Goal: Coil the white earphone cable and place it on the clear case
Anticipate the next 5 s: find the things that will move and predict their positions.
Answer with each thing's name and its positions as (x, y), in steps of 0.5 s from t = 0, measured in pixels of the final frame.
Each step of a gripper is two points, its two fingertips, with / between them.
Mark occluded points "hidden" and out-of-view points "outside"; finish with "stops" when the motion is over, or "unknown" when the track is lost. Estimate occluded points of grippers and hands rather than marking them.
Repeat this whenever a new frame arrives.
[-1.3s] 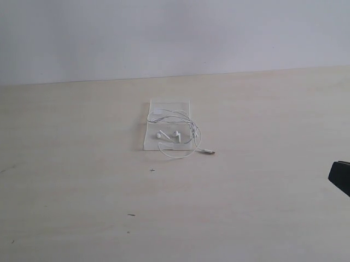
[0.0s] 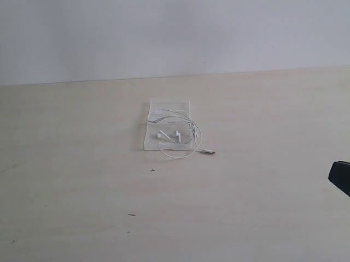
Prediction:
robot's right gripper: (333, 170)/(333, 170) (333, 170)/(333, 170) (333, 170)/(333, 170) (333, 170)/(333, 170) (333, 170)/(333, 170) (333, 170)/(333, 170) outside outside outside outside outside

